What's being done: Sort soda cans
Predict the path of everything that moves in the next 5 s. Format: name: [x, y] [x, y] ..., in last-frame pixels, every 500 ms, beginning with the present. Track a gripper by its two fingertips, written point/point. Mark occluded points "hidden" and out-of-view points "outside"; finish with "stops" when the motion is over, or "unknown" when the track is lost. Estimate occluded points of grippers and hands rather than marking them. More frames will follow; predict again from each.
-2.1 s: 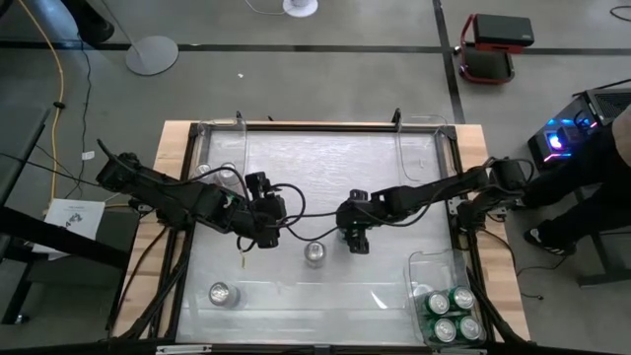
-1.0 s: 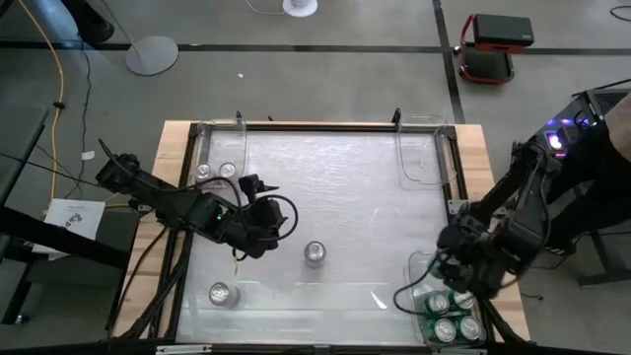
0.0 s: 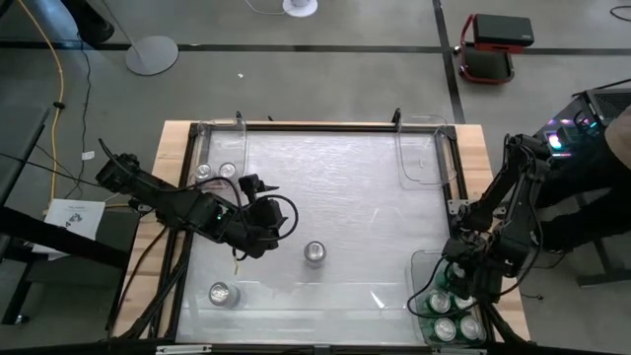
silver soda can: [314, 254] [314, 254] [314, 254] [314, 254] [314, 254] [314, 254] [314, 254] [373, 208] hidden hidden hidden
robot's left gripper: [279, 187]/[287, 215] [279, 187]/[287, 215] [279, 186]/[287, 214] [278, 187]/[287, 214] [277, 192]/[286, 219] [277, 192]/[285, 219] [274, 191]/[283, 218] [274, 190]/[283, 217] [275, 195]/[283, 220] [297, 201]/[303, 229] [312, 192]/[318, 220]
robot's right gripper: [452, 283]/[461, 264] [454, 269]/[466, 249] [407, 257]/[414, 233] [339, 269]/[338, 240] [310, 262]/[309, 236] [308, 263]/[307, 238] [308, 260]/[308, 240] [359, 212]/[365, 193] [435, 157]/[452, 146] [441, 161]/[458, 154] [433, 150]/[452, 145]

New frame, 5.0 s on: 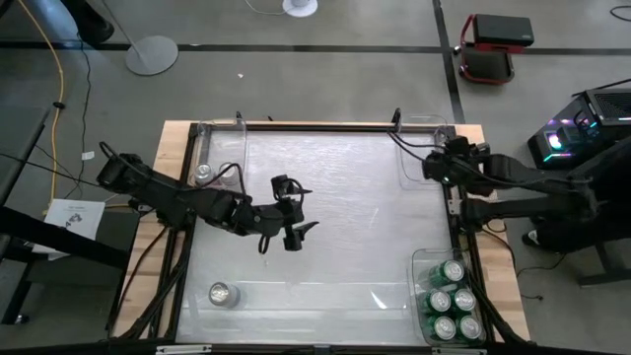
silver soda can: hidden [437, 164] [427, 164] [420, 172] stops
silver soda can: [224, 295] [224, 295] [224, 295] [224, 295] [224, 295] [224, 295] [224, 295] [224, 295] [224, 295] [224, 295] [236, 289]
robot's left gripper: [312, 192]/[318, 220] [312, 191]/[318, 219] [312, 191]/[318, 219] [312, 189]/[318, 217] [313, 184]/[320, 212] [313, 184]/[321, 211] [275, 193]/[281, 222] [214, 252]/[216, 280] [220, 271]/[222, 299] [225, 279]/[223, 307] [225, 282]/[223, 304]
robot's right gripper: [433, 150]/[452, 145] [428, 148]/[446, 144] [419, 150]/[436, 146] [410, 159]/[427, 157] [406, 165]/[422, 162] [401, 161]/[423, 154] [366, 169]/[381, 152] [345, 196]/[356, 176] [343, 196]/[354, 175] [343, 197]/[354, 176] [348, 208]/[358, 184]

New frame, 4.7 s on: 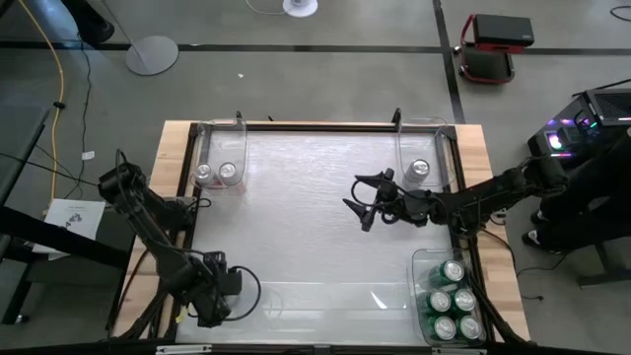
silver soda can: [224, 295] [244, 285] [316, 237] [336, 221] [339, 218] [339, 217] [338, 217] [338, 217] hidden hidden hidden
robot's left gripper: [225, 279]/[223, 306] [241, 273]/[239, 295] [315, 218]/[311, 238] [330, 210]/[325, 230] [329, 196]/[325, 219] [262, 183]/[267, 208] [244, 195]/[253, 217] [245, 196]/[253, 218] [247, 197]/[255, 219] stops
robot's right gripper: [343, 199]/[354, 178] [361, 206]/[371, 182] [379, 220]/[391, 197] [381, 236]/[395, 215] [371, 241]/[379, 217] [332, 223]/[335, 197] [334, 223]/[334, 199] [335, 220]/[335, 196] [335, 227]/[335, 204] [342, 219]/[344, 202] [407, 165]/[420, 151]

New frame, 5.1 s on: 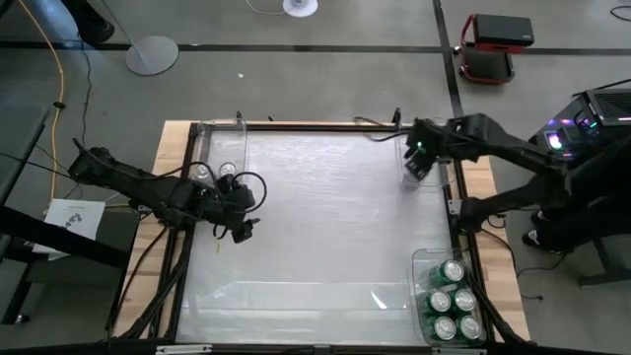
robot's left gripper: [251, 196]/[259, 218] [252, 196]/[259, 220] [252, 197]/[259, 220] [252, 197]/[259, 220] [252, 197]/[259, 220] [252, 197]/[259, 220] [258, 194]/[264, 218] [260, 181]/[267, 204] [248, 151]/[254, 174] [246, 155]/[251, 177] [247, 158]/[251, 180]
robot's right gripper: [417, 157]/[431, 145] [434, 171]/[447, 159] [434, 182]/[447, 170] [435, 183]/[449, 172] [433, 186]/[447, 176] [435, 183]/[451, 171] [431, 168]/[445, 151] [412, 190]/[409, 179] [395, 194]/[394, 193] [395, 202]/[395, 202] [401, 200]/[401, 200]

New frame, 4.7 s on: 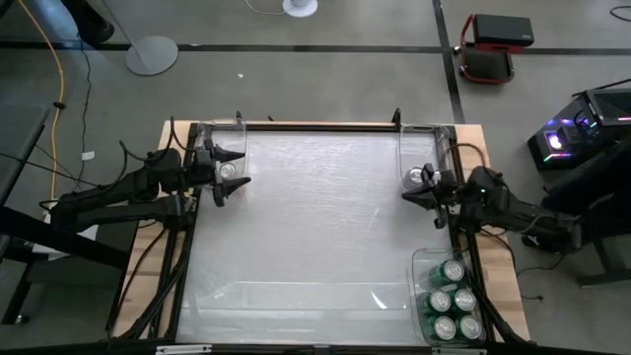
robot's left gripper: [246, 156]/[251, 178] [247, 158]/[251, 180] [248, 165]/[251, 186] [245, 174]/[246, 194] [247, 180]/[245, 202] [251, 189]/[250, 210] [249, 180]/[252, 201] [251, 204]/[249, 214] [251, 205]/[251, 205] stops
robot's right gripper: [401, 197]/[401, 197] [400, 200]/[400, 200] [399, 218]/[399, 218] [398, 217]/[398, 217] [398, 215]/[398, 215] [398, 215]/[398, 215] [398, 215]/[397, 215] [397, 215]/[397, 215] [395, 215]/[395, 215] [400, 220]/[400, 220] [400, 219]/[400, 219]

